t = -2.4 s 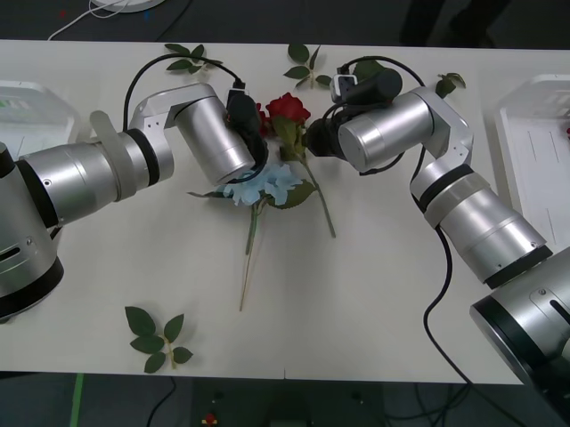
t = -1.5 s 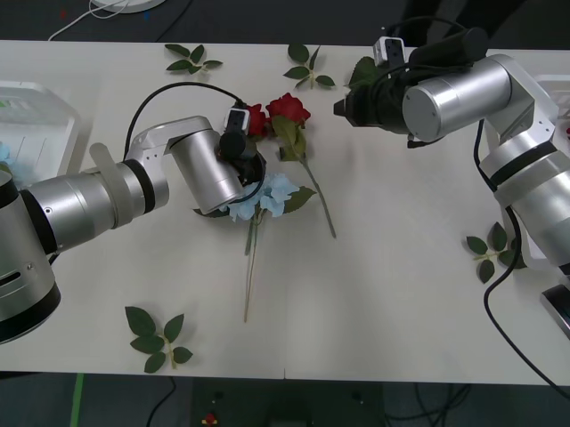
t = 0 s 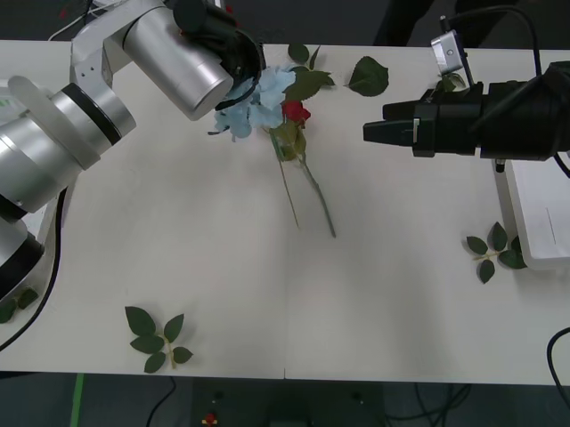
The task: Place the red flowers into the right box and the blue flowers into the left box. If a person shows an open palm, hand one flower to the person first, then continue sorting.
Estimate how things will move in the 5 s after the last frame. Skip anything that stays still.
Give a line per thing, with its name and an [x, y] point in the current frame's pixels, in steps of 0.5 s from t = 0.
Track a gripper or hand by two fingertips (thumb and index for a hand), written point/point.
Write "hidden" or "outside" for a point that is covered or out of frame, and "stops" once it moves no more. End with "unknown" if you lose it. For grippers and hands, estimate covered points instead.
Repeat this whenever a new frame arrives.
light blue flower: [267, 125] [230, 100] [173, 105] [117, 110] [61, 116] [99, 146] [138, 176] stops
red rose with bare stem: [252, 76] [239, 58] [187, 59] [136, 61] [85, 62] [111, 96] [137, 130] stops
robot's left gripper: [241, 64]/[241, 64] [226, 25]/[225, 25] outside [140, 11]/[140, 11] [77, 47]/[73, 46] [112, 49]/[56, 43] [116, 49]/[57, 41] [112, 47]/[64, 40] [91, 72]/[39, 66] [114, 152]/[71, 148] [140, 168]/[99, 162]
robot's right gripper: [364, 128]/[381, 111] [362, 126]/[376, 107] [363, 129]/[376, 111] [364, 134]/[375, 116] [363, 137]/[376, 118] [332, 154]/[360, 140] [322, 134]/[359, 125] [304, 130]/[346, 126] [295, 133]/[338, 129] [292, 142]/[333, 137] [290, 154]/[330, 147]

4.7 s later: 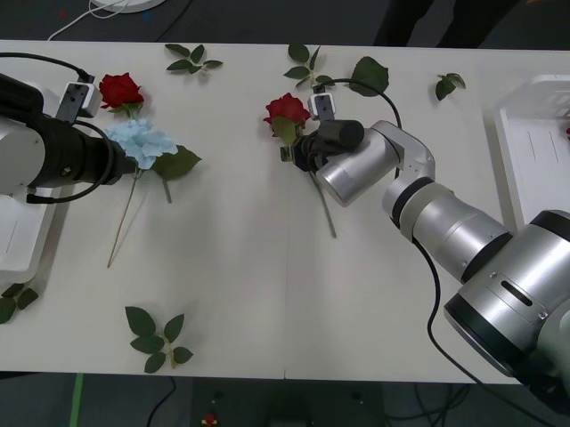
light blue flower: [138, 176] [138, 176] [138, 176] [138, 176] [138, 176] [139, 175] [140, 173] [117, 133] [44, 40] [18, 43] [8, 72]
red rose with leafy stem: [300, 155] [309, 152] [315, 149] [314, 149] [334, 136] [341, 148] [344, 167] [345, 171] stops
robot's left gripper: [129, 166]/[86, 160] [143, 170]/[104, 165] [146, 182]/[109, 177] [155, 197]/[119, 190] [154, 202]/[119, 196] [145, 201]/[128, 199] [139, 199]/[138, 199] [121, 169]/[121, 169] [33, 82]/[33, 82] outside outside
robot's right gripper: [291, 149]/[332, 143] [294, 155]/[331, 147] [315, 149]/[316, 149] [313, 147]/[314, 147] [329, 129]/[329, 129] [355, 116]/[355, 116] [341, 112]/[374, 112] [343, 129]/[386, 124] [323, 151]/[366, 145] [324, 154]/[360, 150] [343, 152]/[343, 152]

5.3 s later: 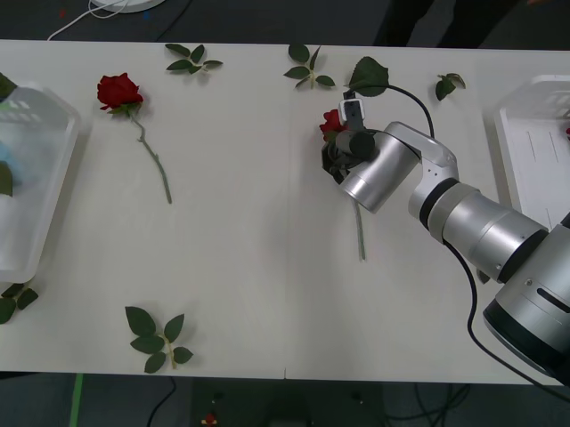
light blue flower: [2, 89] [8, 127] [15, 143] stops
red rose with leafy stem: [347, 173] [383, 154] [485, 106] [566, 69] hidden hidden [555, 143] stops
robot's left gripper: outside outside outside [2, 132]/outside [21, 54]/outside [68, 47]/[27, 75] [118, 75]/[68, 99] [148, 120]/[100, 136] [165, 157]/[121, 170] [195, 171]/[153, 181] [195, 179]/[156, 188]
robot's right gripper: [343, 152]/[343, 152] [369, 134]/[370, 134] [499, 88]/[499, 88] outside outside outside outside outside [533, 103]/outside [454, 82]/[488, 78] [454, 119]/[466, 95]

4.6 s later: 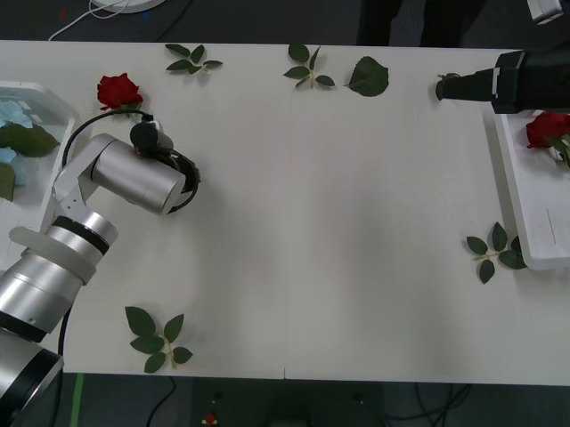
red rose with bare stem: [137, 130] [137, 130] [142, 129] [141, 133] [139, 144] [141, 154] [140, 160] [150, 167] [151, 192] [152, 209] [153, 218]
robot's left gripper: [197, 175]/[154, 185] [191, 180]/[160, 187] [174, 182]/[173, 182] [169, 187]/[169, 187] [171, 193]/[171, 193] [152, 209]/[152, 209] [154, 222]/[154, 222] [170, 213]/[169, 213] [162, 243]/[162, 243] [152, 266]/[151, 266] [175, 258]/[135, 262]
robot's right gripper: [445, 86]/[474, 78] [457, 131]/[466, 103] [458, 157]/[459, 119] [458, 156]/[458, 118] [458, 158]/[458, 120] stops

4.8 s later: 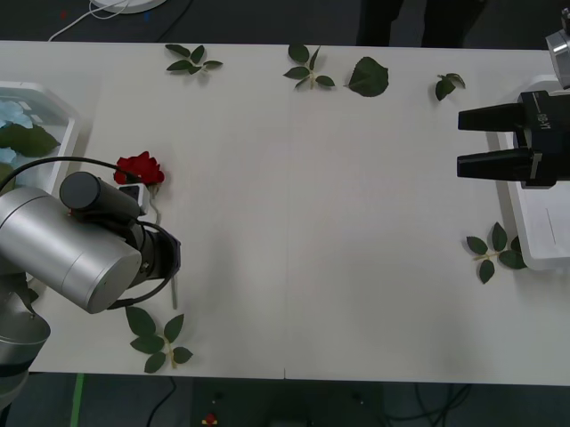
red rose with bare stem: [153, 218] [153, 218] [153, 218] [153, 218] [153, 218] [153, 218] [153, 218] [154, 218] [156, 218] [149, 169] [150, 71]
robot's left gripper: [166, 260]/[144, 262] [181, 250]/[126, 256] [175, 181]/[123, 195] [167, 195]/[121, 207] [183, 210]/[139, 218] [185, 222]/[141, 231] [186, 222]/[141, 231] [169, 223]/[157, 225] [163, 222]/[163, 222] [147, 169]/[147, 169] [152, 69]/[152, 69]

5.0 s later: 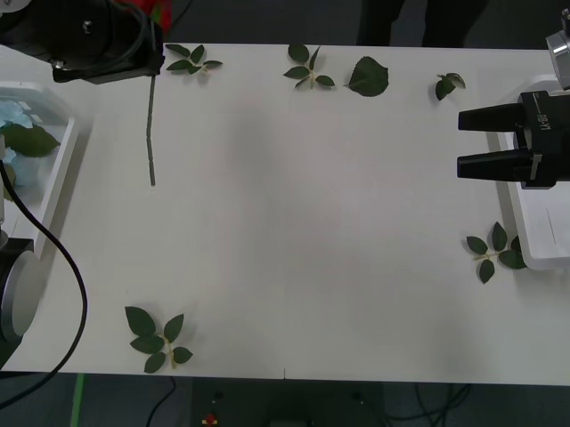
red rose with bare stem: [150, 71] [228, 40] [263, 31] [279, 34] [304, 37] [350, 46] [396, 55] [396, 43] [423, 39] [469, 34] [500, 24]
human hand: outside outside [320, 4]/[336, 54] [321, 0]/[338, 48] [321, 0]/[337, 45] outside outside outside [337, 13]/[352, 62] [346, 20]/[361, 68] [375, 30]/[387, 73]
robot's left gripper: [152, 69]/[152, 69] [239, 5]/[239, 5] outside outside outside outside outside outside [429, 22]/outside [442, 32]/outside [443, 32]/outside
robot's right gripper: [458, 161]/[459, 121] [458, 161]/[459, 121] [460, 145]/[457, 120] [447, 116]/[442, 89] [401, 103]/[408, 62] [311, 94]/[326, 53] [311, 74]/[314, 66] [313, 69]/[313, 68] [334, 61]/[334, 60] [406, 58]/[406, 58] [447, 45]/[448, 45]

